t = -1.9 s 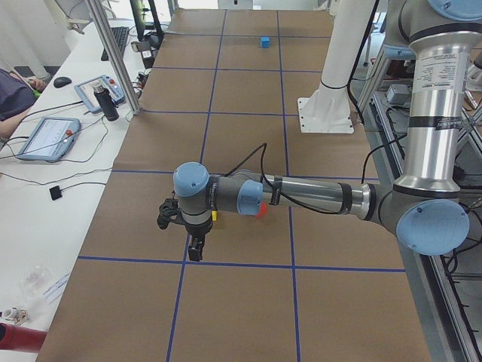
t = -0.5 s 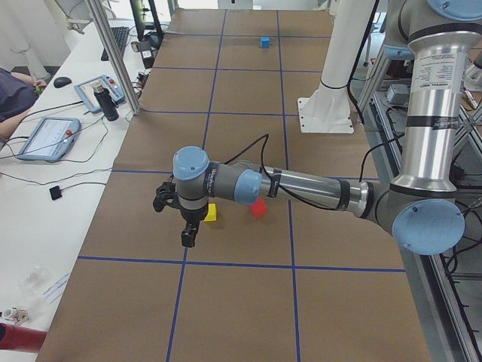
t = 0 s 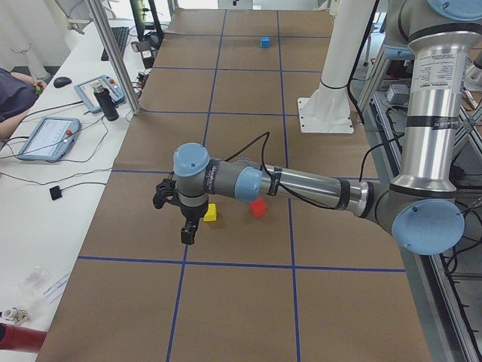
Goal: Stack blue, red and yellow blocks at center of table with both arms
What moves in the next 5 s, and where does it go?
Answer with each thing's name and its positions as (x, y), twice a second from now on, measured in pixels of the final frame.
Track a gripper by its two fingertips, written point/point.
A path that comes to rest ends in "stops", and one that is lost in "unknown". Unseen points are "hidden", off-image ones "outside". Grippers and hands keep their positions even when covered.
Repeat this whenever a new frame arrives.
blue block: (265, 42) (265, 42) (265, 42) (265, 42) (265, 42) (265, 42) (265, 42) (264, 42) (260, 43) (240, 47) (233, 64)
robot's left gripper: (191, 242)/(200, 218) (191, 237)/(202, 214) (194, 234)/(204, 211) (199, 233)/(209, 210) stops
robot's right gripper: (235, 7)/(237, 2) (241, 12)/(242, 8) (248, 21)/(249, 16) (257, 31)/(256, 25) (262, 38)/(260, 32) (264, 43)/(263, 36) (266, 44)/(264, 37) (265, 45)/(264, 40) (262, 45)/(261, 41) (237, 50)/(237, 46) (221, 75)/(220, 70)

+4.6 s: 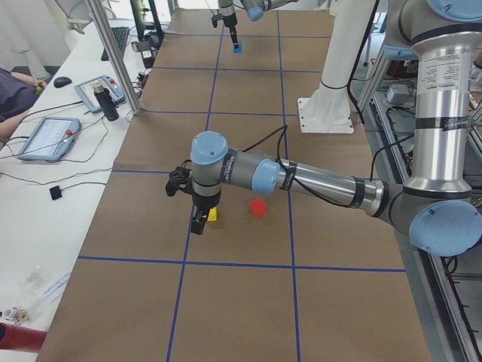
blue block: (237, 48) (233, 67) (228, 87) (226, 102) (229, 107) (229, 110) stops
robot's left gripper: (199, 232)/(209, 209) (198, 232)/(209, 208) (198, 232)/(208, 209) (198, 232)/(208, 209) (198, 232)/(208, 209) (198, 233)/(208, 210) (197, 232)/(208, 209) (204, 217)/(210, 194) (229, 211)/(227, 190) (241, 211)/(237, 192) (254, 216)/(248, 198)
robot's right gripper: (233, 51)/(233, 47) (220, 79)/(219, 73) (222, 98)/(222, 93) (225, 104)/(226, 99) (228, 109)/(229, 104) (228, 112)/(229, 106) (223, 107)/(224, 98) (208, 85)/(211, 76) (205, 68)/(206, 60) (206, 63)/(205, 55) (206, 63)/(206, 55)

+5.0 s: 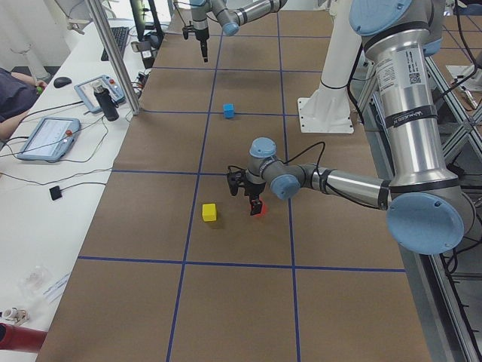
red block: (258, 207) (258, 207) (258, 207) (258, 207) (258, 207) (257, 205) (256, 199) (248, 167) (237, 130) (228, 97) (228, 98)
robot's left gripper: (253, 215)/(248, 198) (259, 218)/(253, 200) (258, 215)/(253, 197) (261, 215)/(256, 197) (264, 216)/(258, 199) (263, 216)/(259, 203) (261, 205)/(258, 194) (253, 173)/(252, 163) (241, 121)/(241, 113) (231, 102)/(231, 96) (229, 105)/(230, 99)
robot's right gripper: (206, 63)/(206, 55) (207, 65)/(207, 56) (208, 65)/(207, 56) (209, 66)/(209, 58) (210, 67)/(209, 58) (210, 67)/(210, 58) (211, 67)/(210, 58) (210, 66)/(209, 57) (206, 61)/(206, 52) (205, 51)/(206, 43) (207, 45)/(207, 38)

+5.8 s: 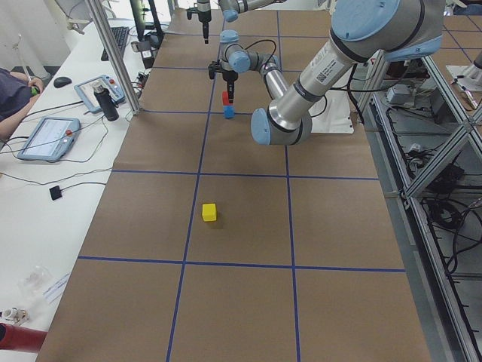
robot's left gripper: (231, 104)/(231, 97) (231, 104)/(230, 98) (231, 106)/(230, 100) (231, 107)/(230, 101) (231, 107)/(230, 96) (228, 104)/(227, 92) (218, 107)/(219, 94) (203, 153)/(208, 138) (199, 196)/(204, 179) (198, 211)/(203, 193) (200, 217)/(204, 199)

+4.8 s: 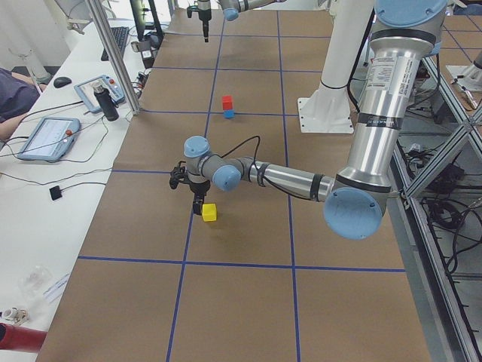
yellow block: (209, 212) (209, 212) (209, 213) (209, 213) (209, 213) (209, 213) (209, 198) (208, 158) (210, 120) (218, 93) (227, 91)
robot's left gripper: (200, 216)/(204, 198) (201, 220)/(205, 203) (201, 226)/(205, 208) (201, 225)/(204, 207) (203, 225)/(205, 206) (208, 222)/(209, 204) (210, 217)/(210, 206) (206, 185)/(206, 176) (211, 125)/(212, 117) (223, 94)/(223, 87) (228, 97)/(228, 91)

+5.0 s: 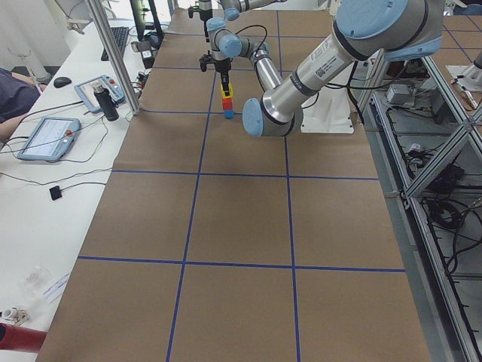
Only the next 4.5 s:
robot's left gripper: (228, 97)/(228, 91) (228, 98)/(228, 92) (228, 100)/(228, 94) (227, 101)/(227, 92) (227, 97)/(226, 86) (226, 93)/(226, 81) (207, 140)/(213, 126) (174, 206)/(187, 186) (189, 248)/(202, 225) (199, 267)/(210, 242)
robot's right gripper: (208, 43)/(208, 36) (208, 43)/(208, 36) (208, 43)/(208, 36) (208, 43)/(208, 36) (208, 42)/(208, 35) (207, 39)/(207, 32) (210, 27)/(211, 20) (223, 15)/(225, 10) (232, 14)/(234, 9) (234, 12)/(236, 8)

